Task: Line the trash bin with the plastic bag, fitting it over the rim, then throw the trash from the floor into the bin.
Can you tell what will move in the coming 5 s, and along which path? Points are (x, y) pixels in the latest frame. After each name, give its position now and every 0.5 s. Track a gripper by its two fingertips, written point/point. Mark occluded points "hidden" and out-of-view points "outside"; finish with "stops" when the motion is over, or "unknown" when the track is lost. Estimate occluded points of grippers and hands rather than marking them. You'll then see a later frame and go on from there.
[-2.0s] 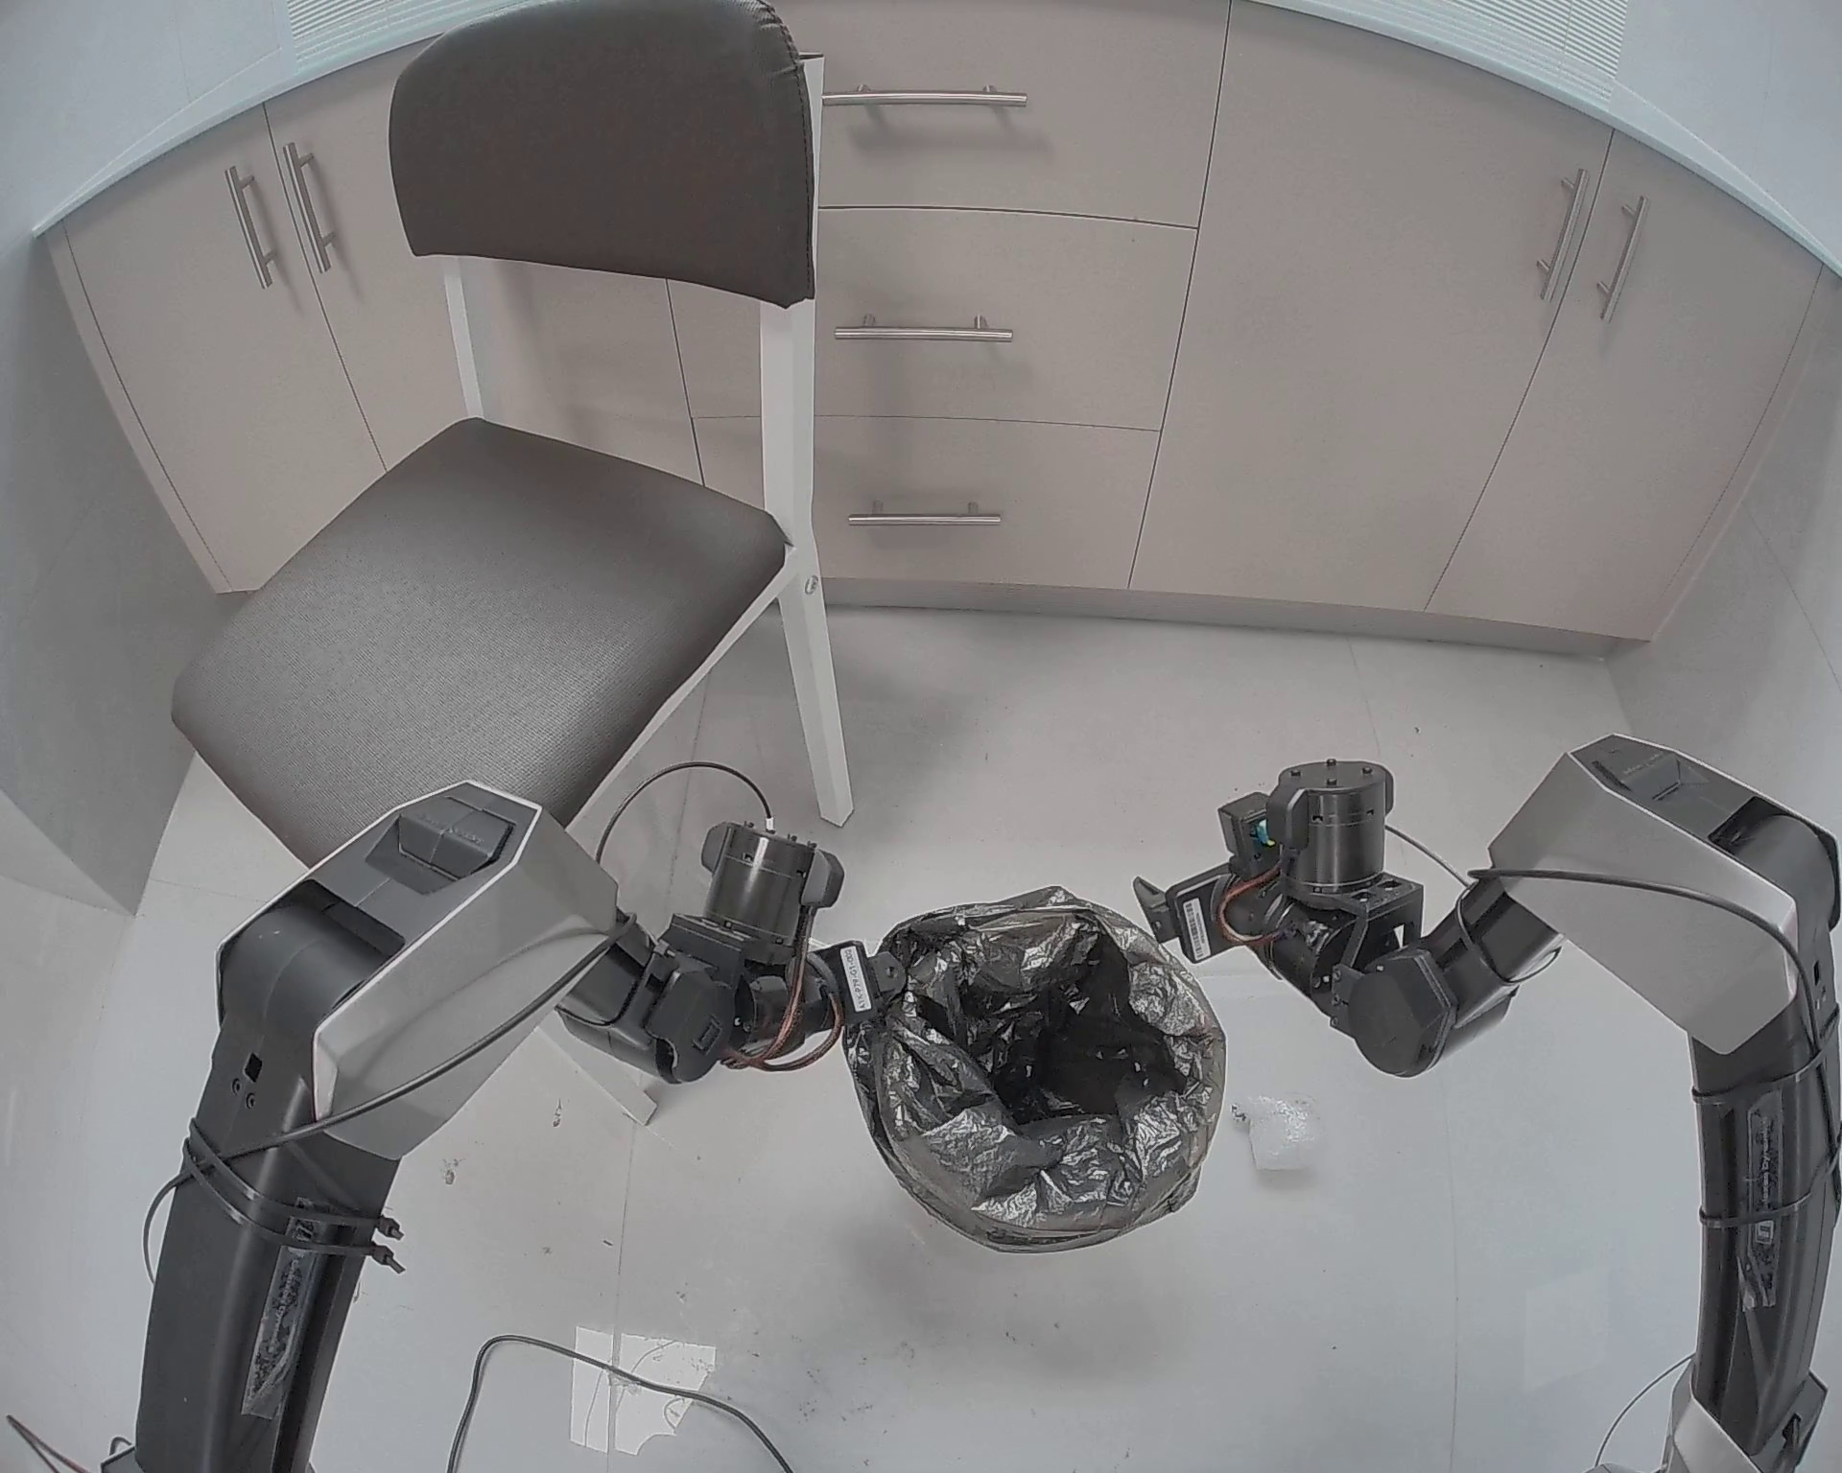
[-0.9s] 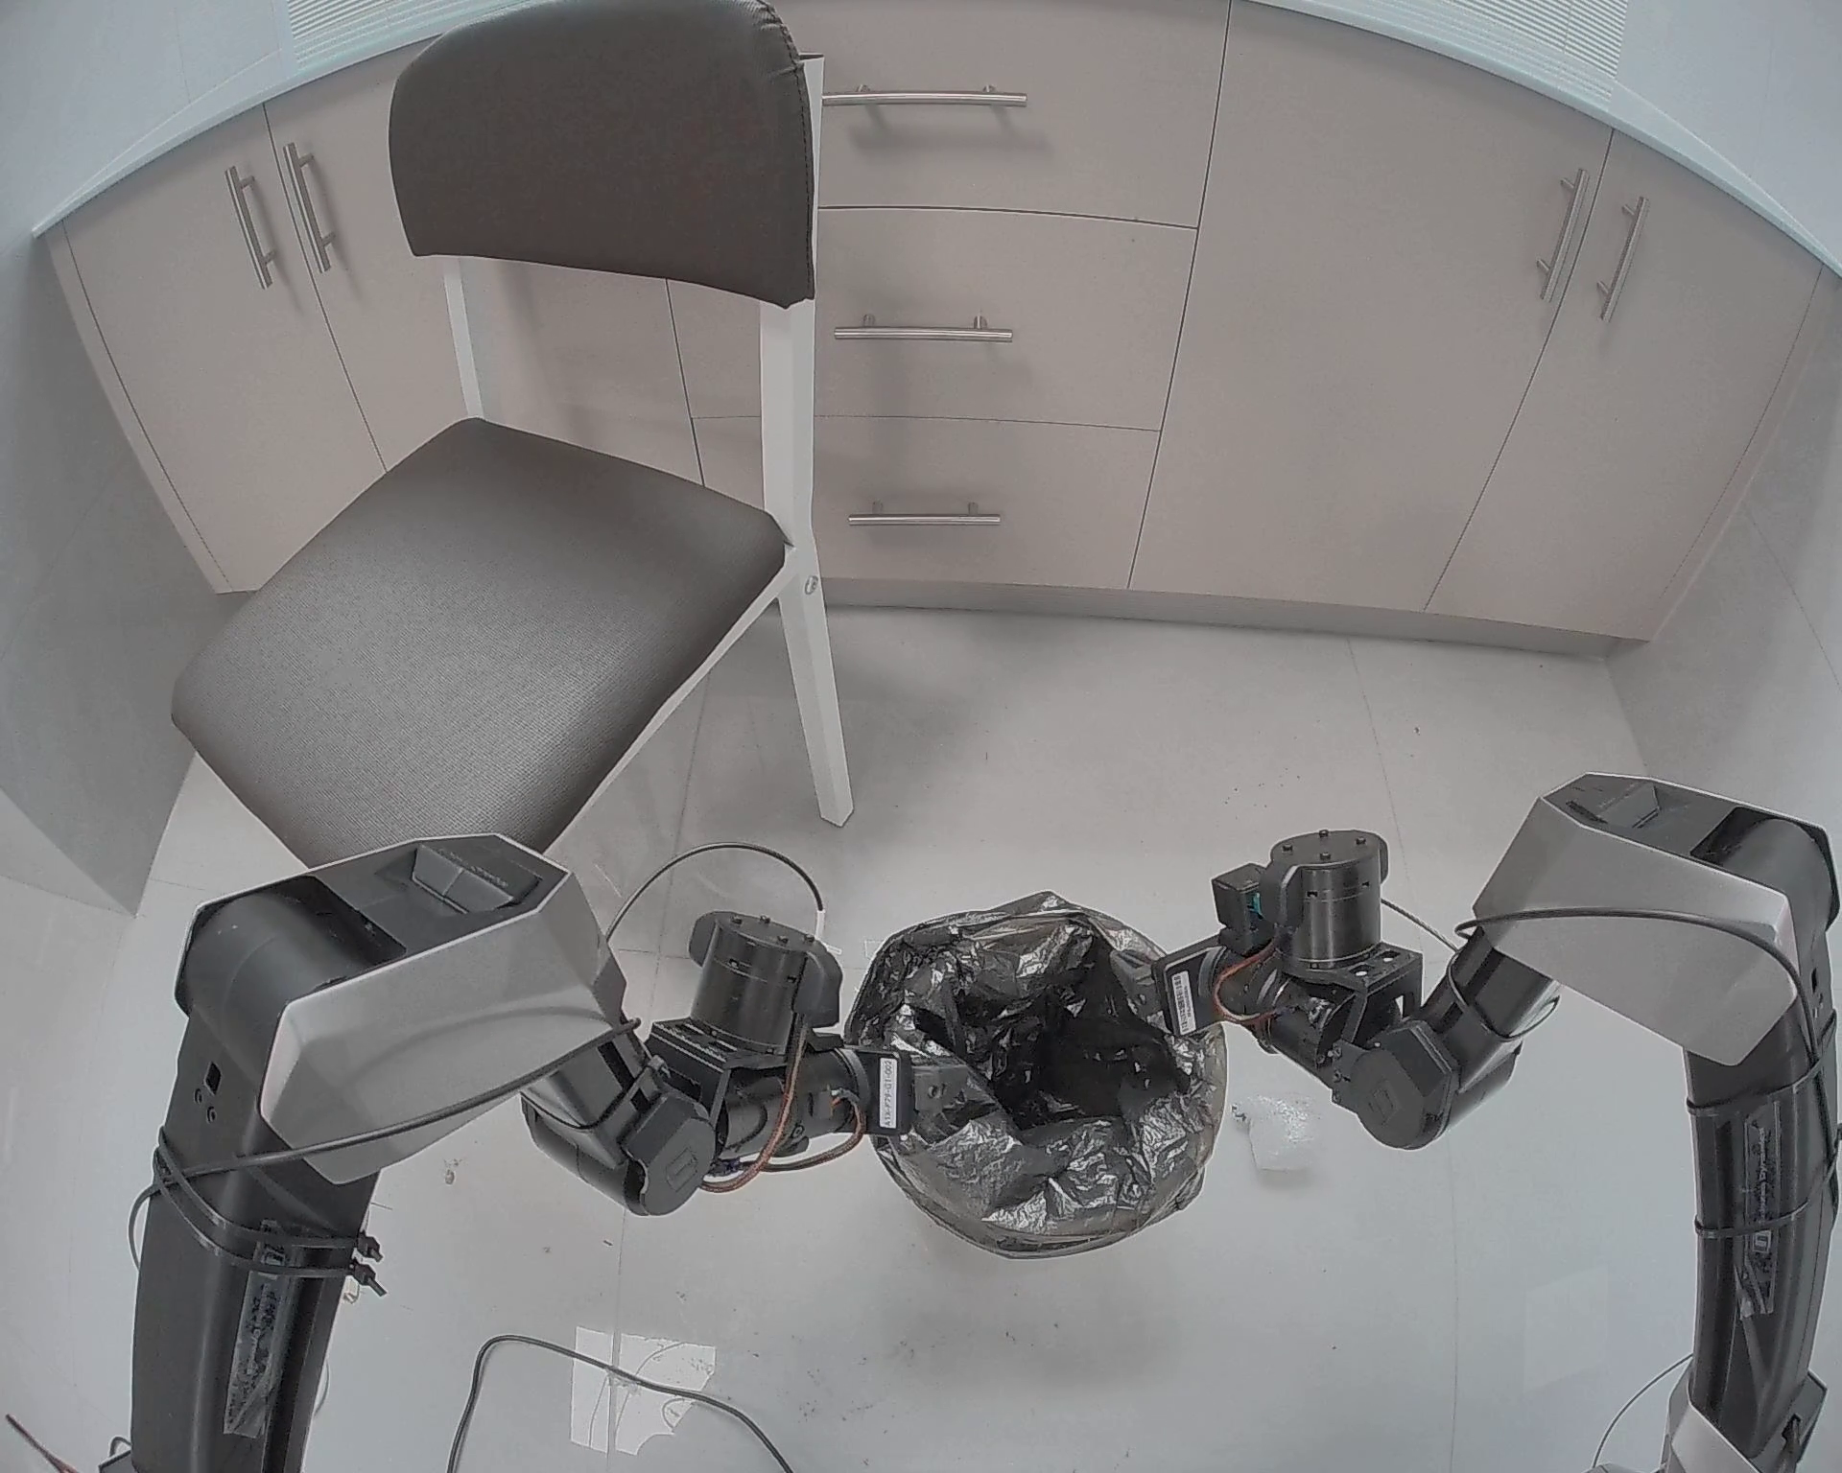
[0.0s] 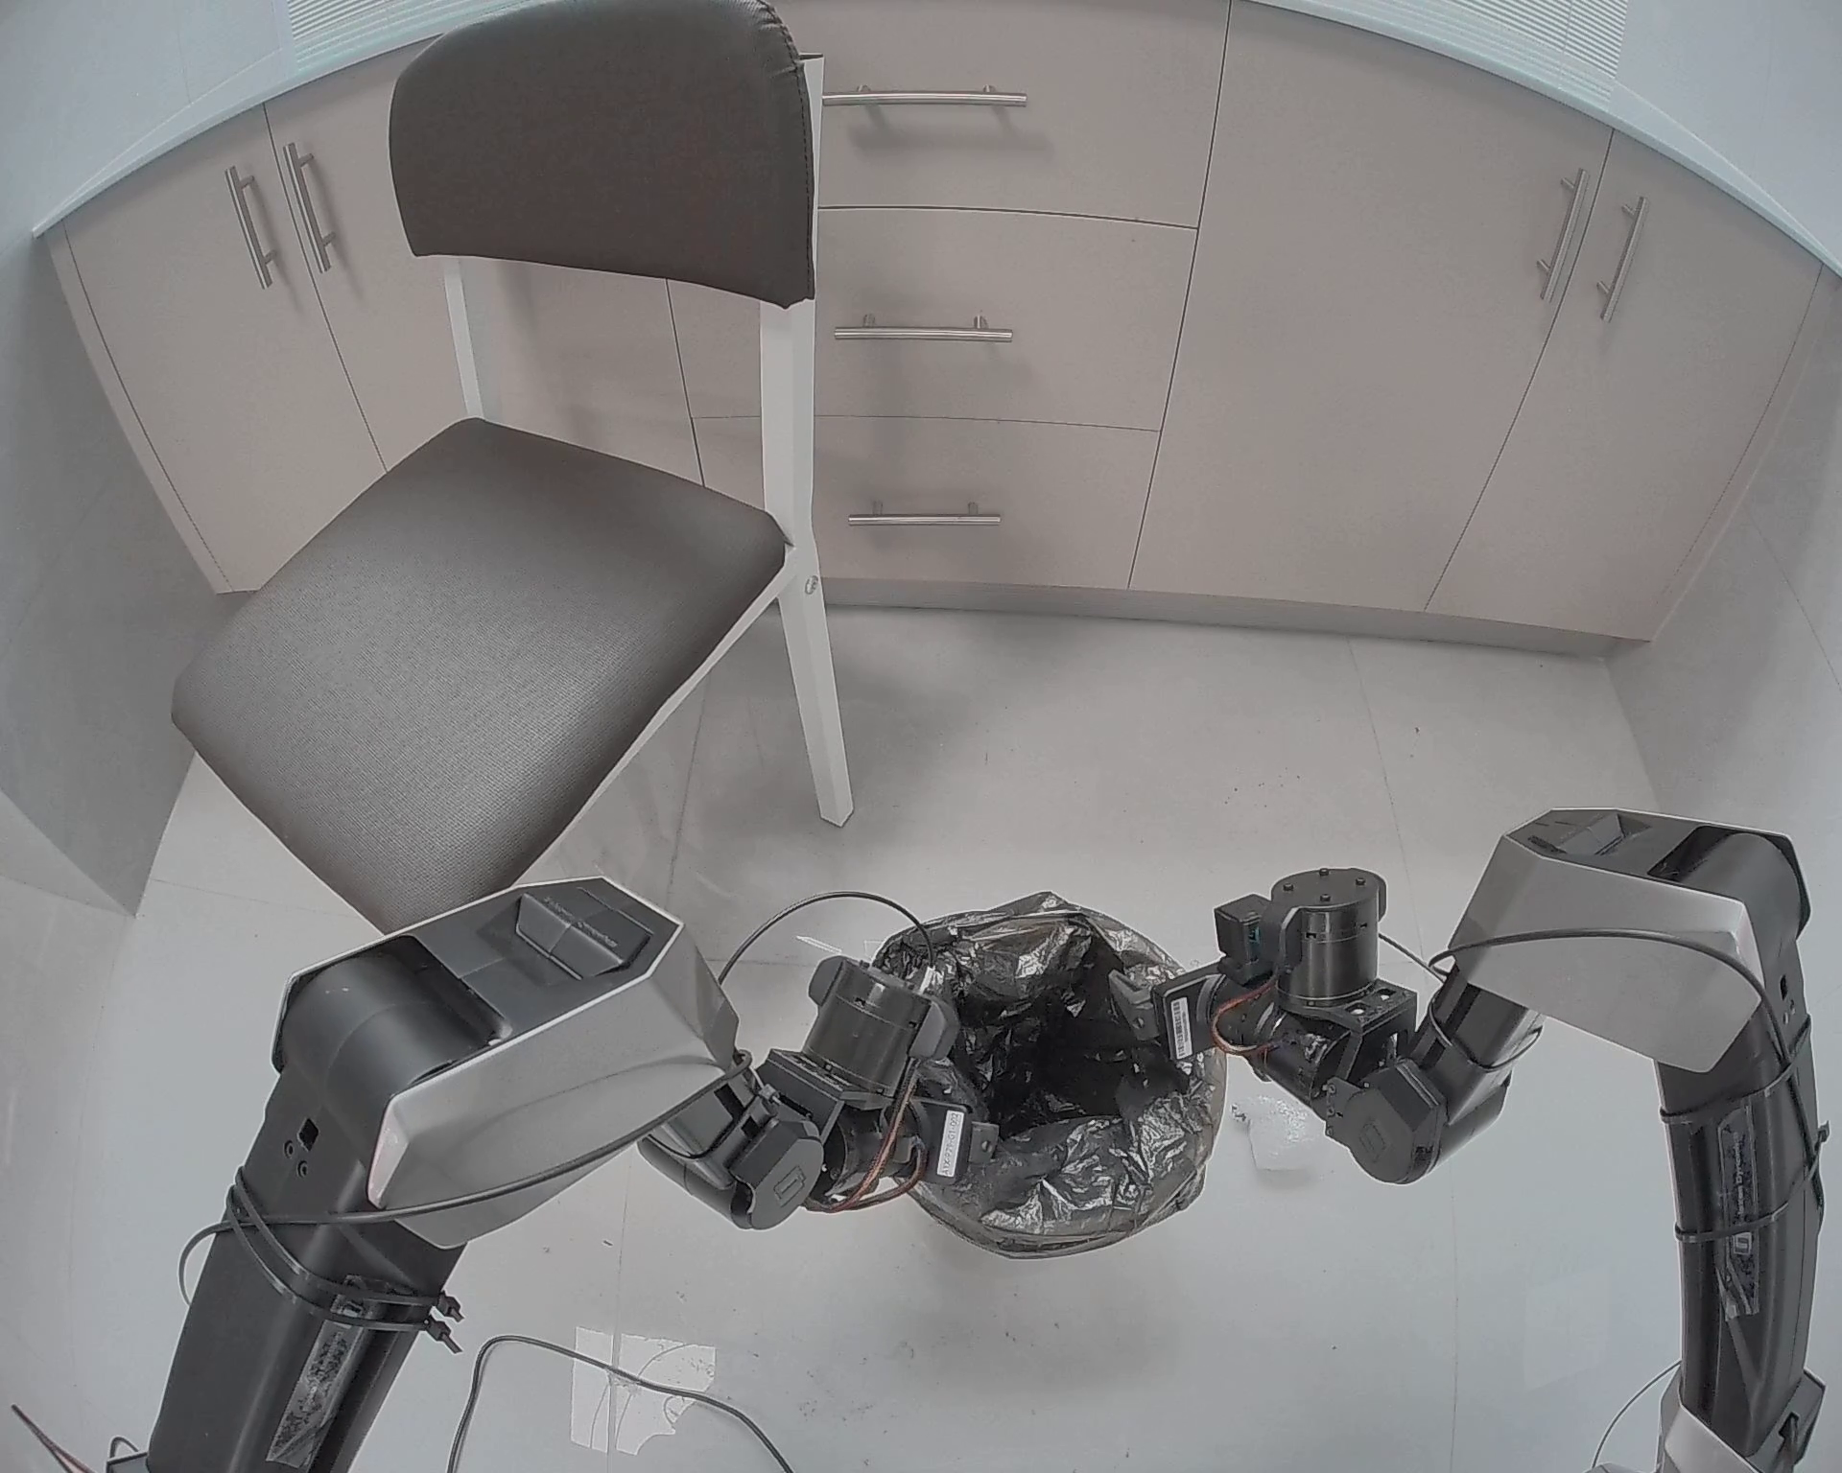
robot's left gripper: (860, 1108)/(988, 1130) (828, 1123)/(958, 1148) (859, 1066)/(992, 1069) (772, 901)/(930, 888) (305, 750)/(457, 711) (40, 1074)/(140, 1078) (35, 1220)/(154, 1252) (50, 1230)/(183, 1286) (64, 1235)/(190, 1290) (80, 1237)/(213, 1307) (81, 1237)/(214, 1307)
robot's right gripper: (1125, 973)/(1243, 929) (1126, 972)/(1245, 929) (1128, 974)/(1247, 931) (1175, 900)/(1300, 868) (1248, 807)/(1375, 791) (1270, 782)/(1396, 771) (1271, 789)/(1397, 777) (1273, 786)/(1399, 773) (1290, 730)/(1411, 726) (1299, 705)/(1414, 693) (1287, 698)/(1396, 683)

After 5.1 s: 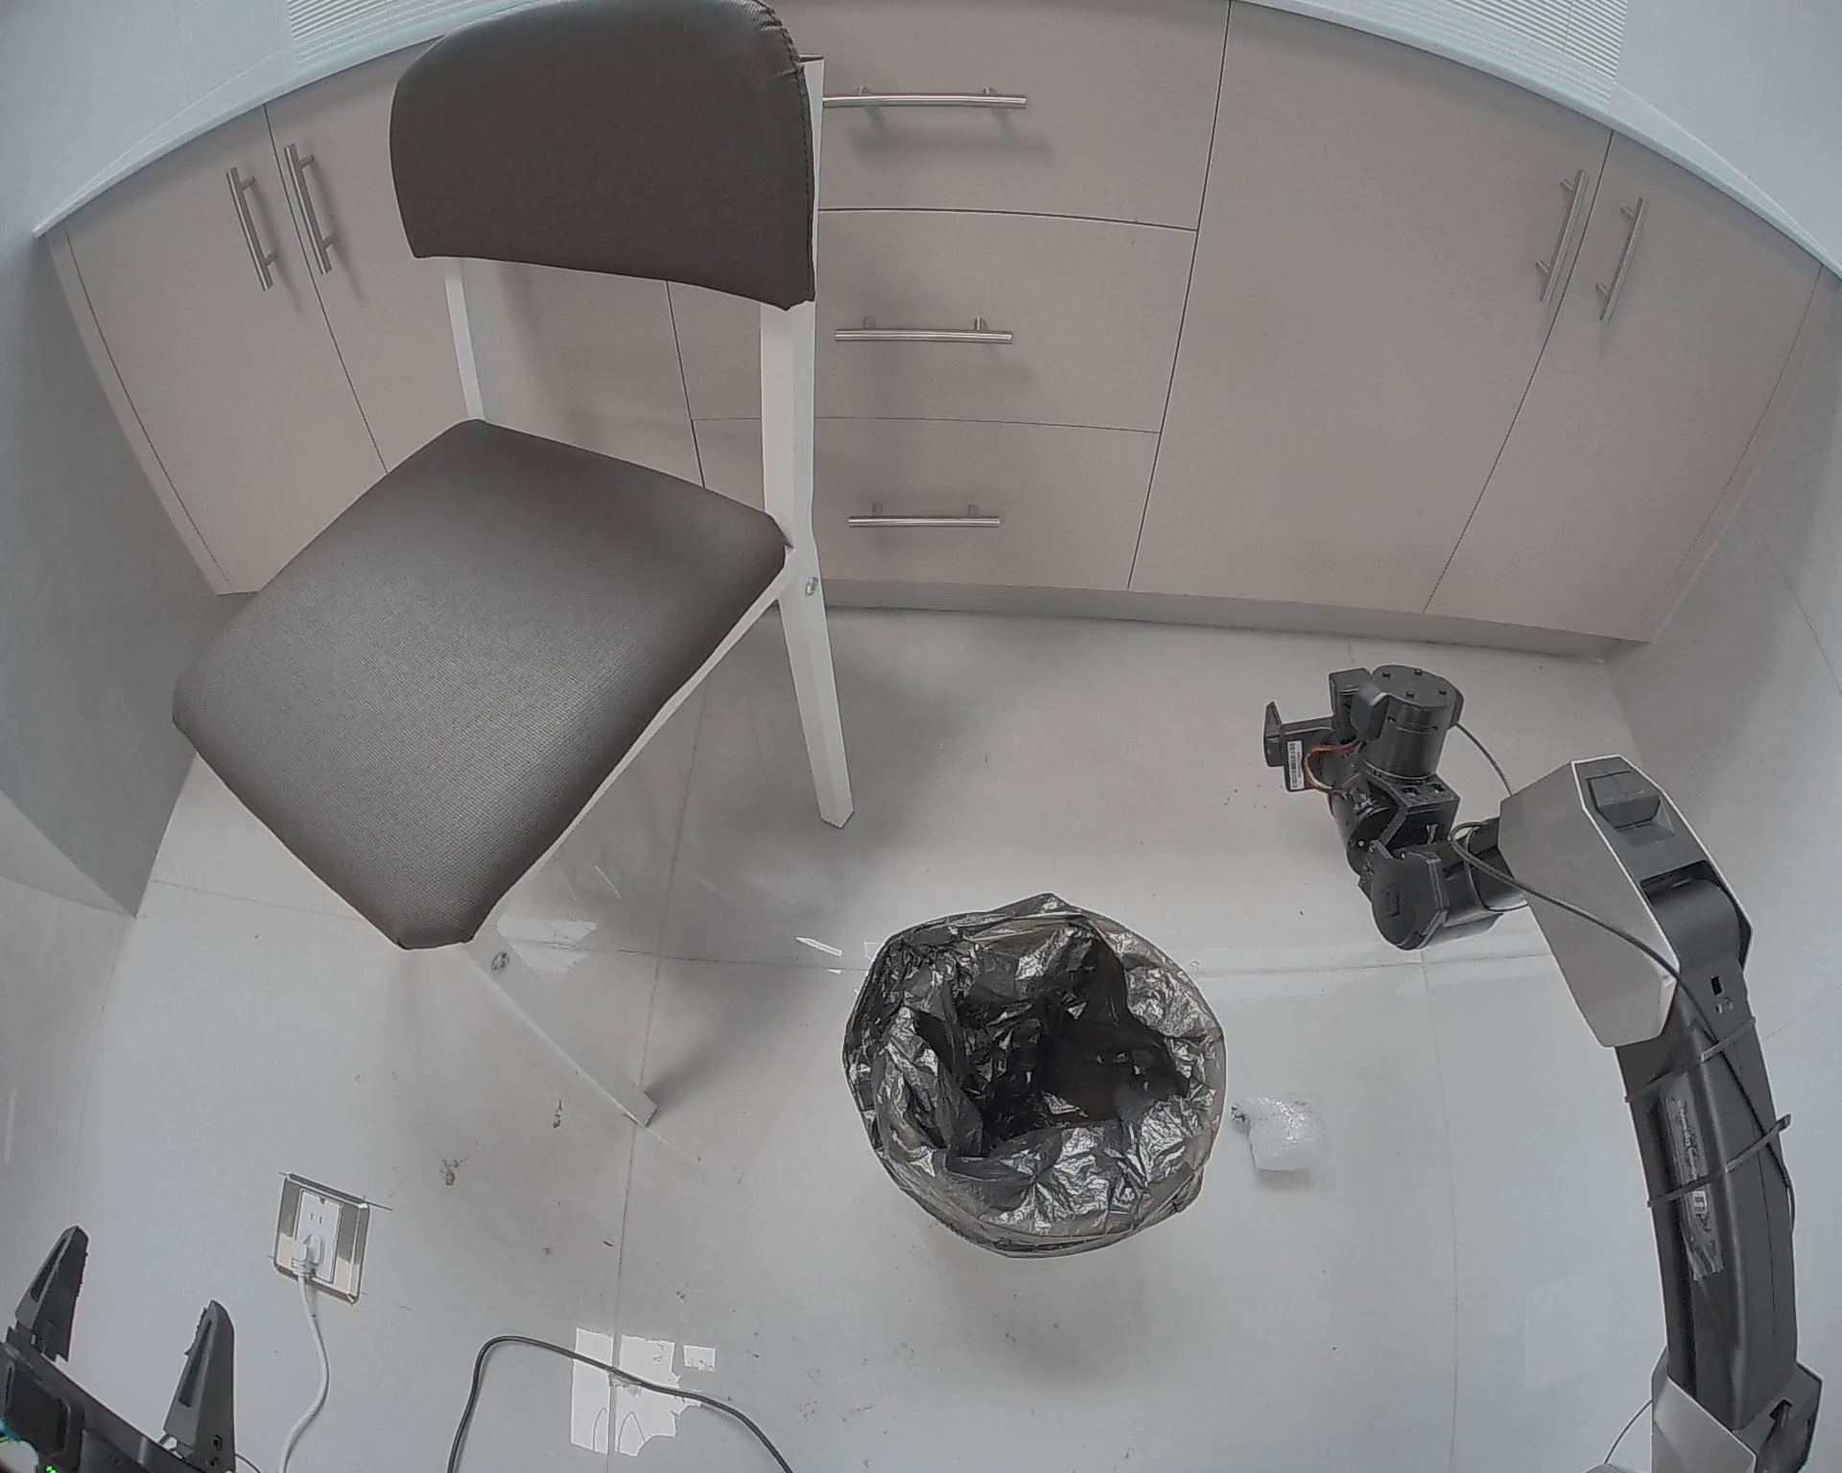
robot's right gripper: (1281, 705)/(1389, 689) (1267, 786)/(1367, 760) (1249, 890)/(1344, 849) (1247, 1118)/(1330, 1061) (1240, 1147)/(1323, 1092) (1240, 1146)/(1323, 1090) (1260, 1138)/(1326, 1094) (1284, 1122)/(1302, 1110) (1301, 1139)/(1319, 1127) (1309, 1027)/(1327, 1014) (1300, 872)/(1320, 856)

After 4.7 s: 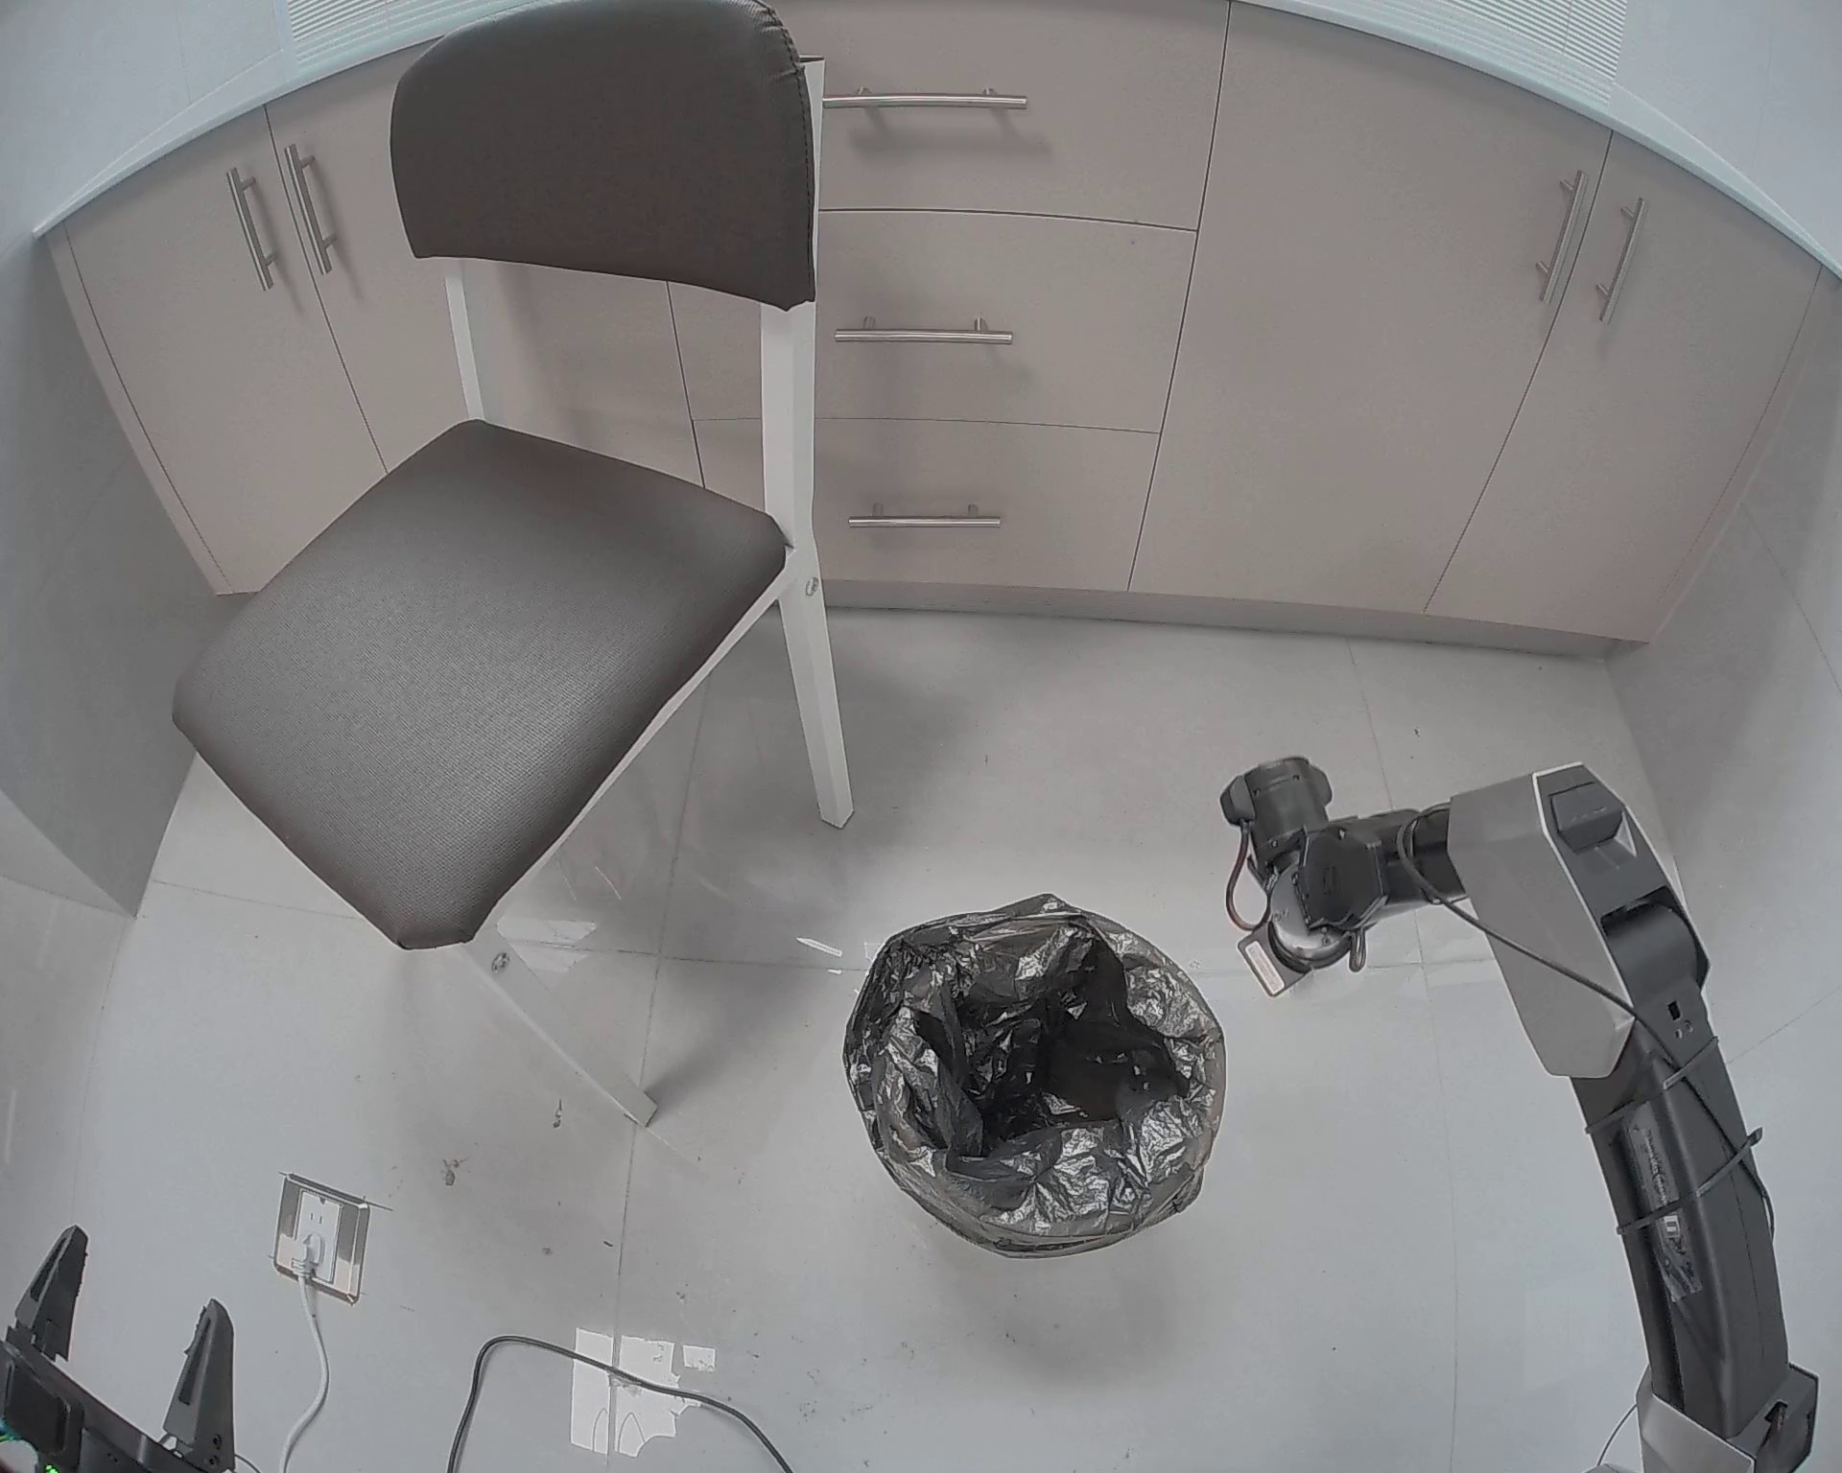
robot's right gripper: (1307, 950)/(1326, 935) (1251, 833)/(1273, 814) (1024, 862)/(1048, 835) (986, 969)/(1007, 944) (1030, 1034)/(1048, 1011) (1035, 1046)/(1052, 1023) (1010, 1068)/(1067, 995) (986, 1074)/(1069, 972) (987, 1068)/(1071, 965) (1013, 978)/(1104, 863) (1218, 722)/(1341, 592)

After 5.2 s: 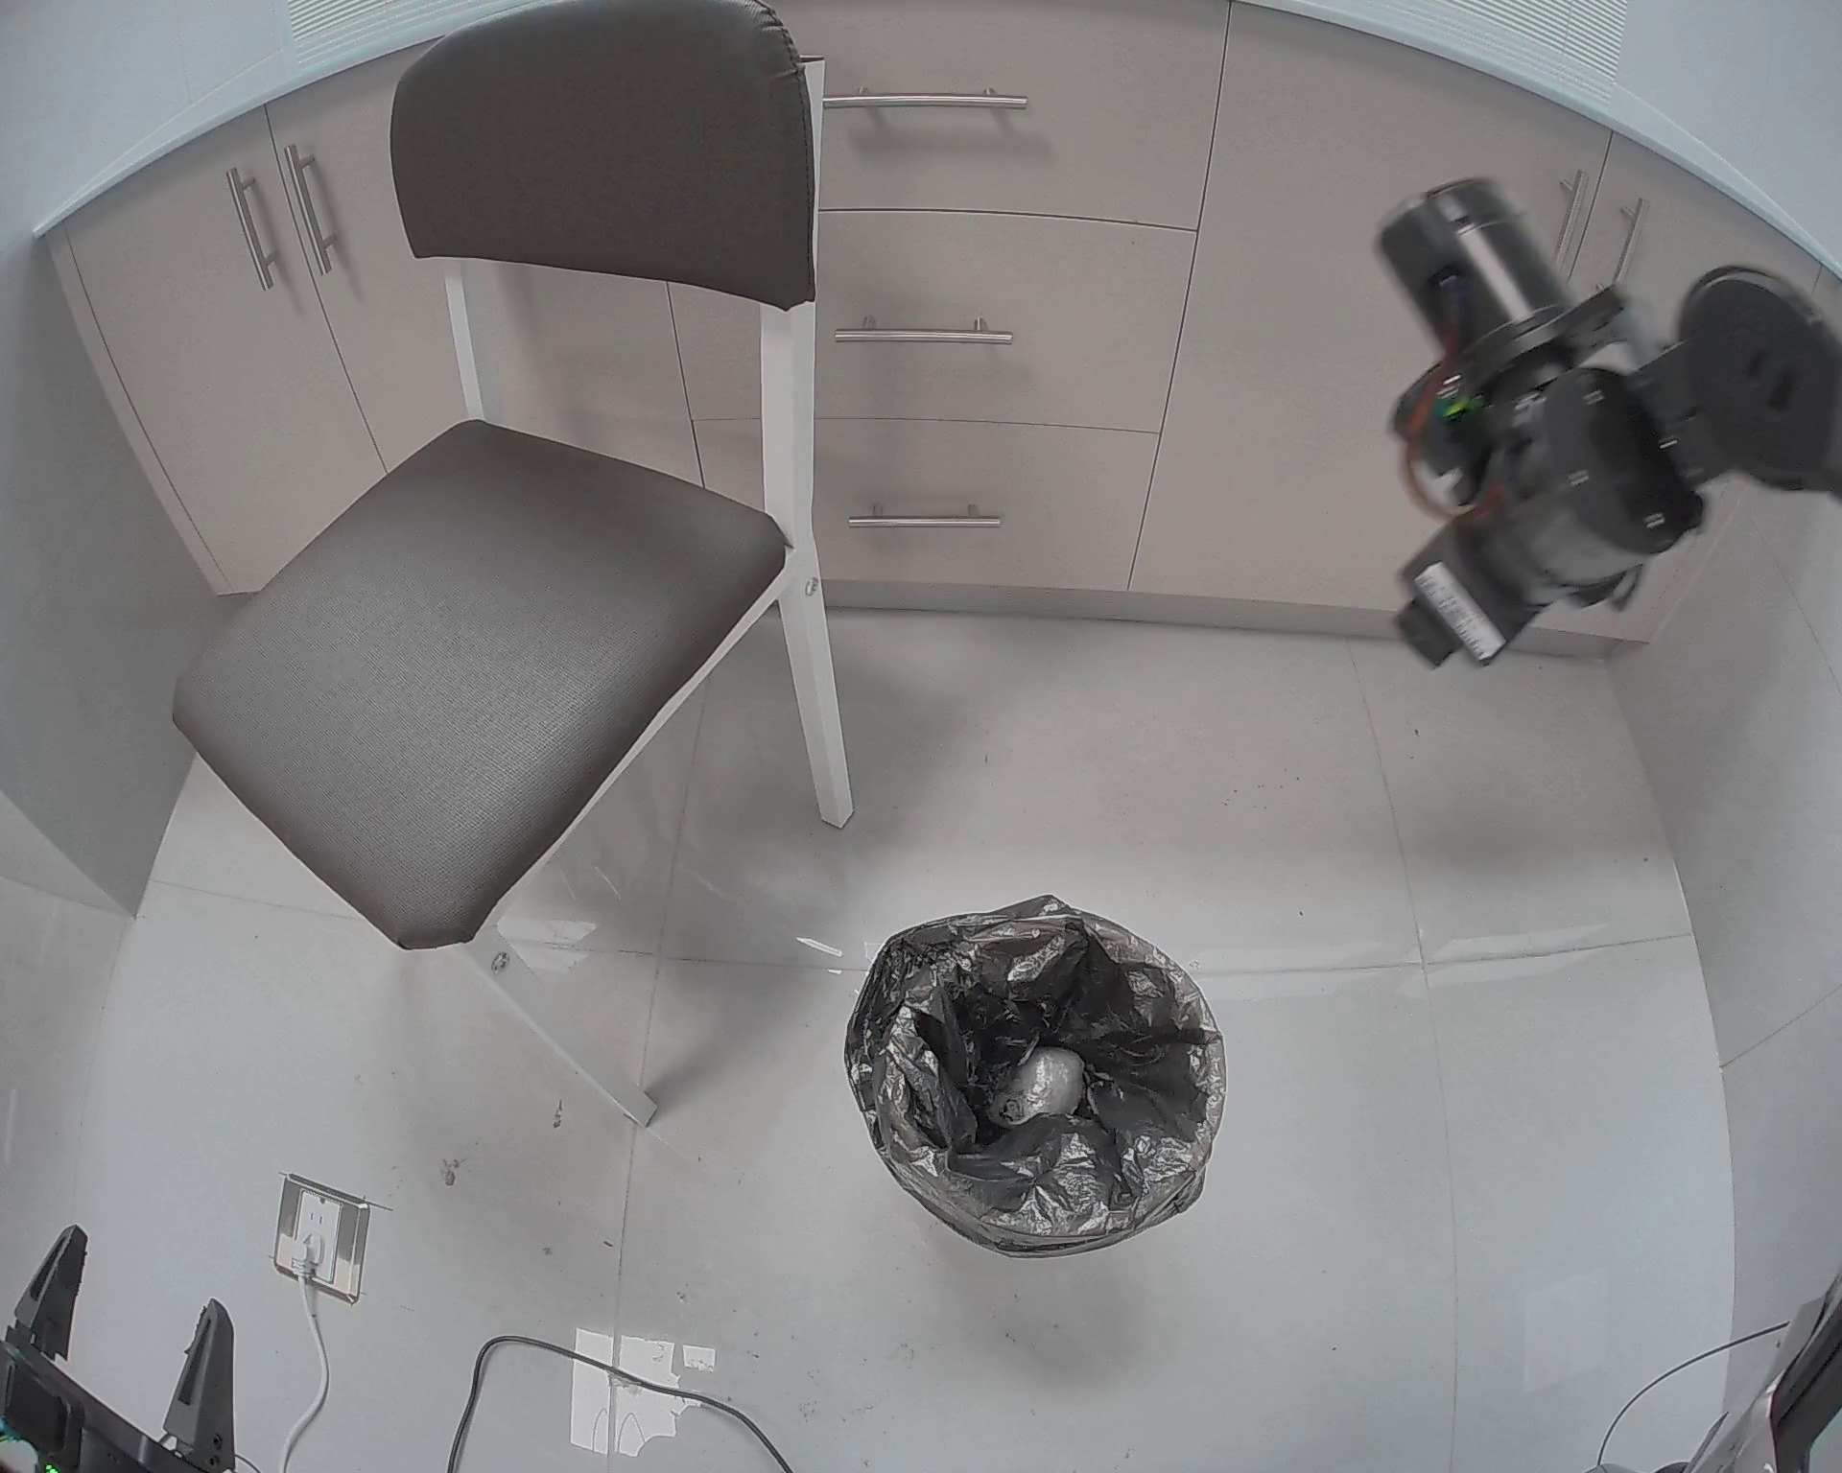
robot's right gripper: (1432, 624)/(1552, 502) outside outside outside outside outside outside outside outside (1794, 1184)/outside (1713, 1259)/(1813, 1191)

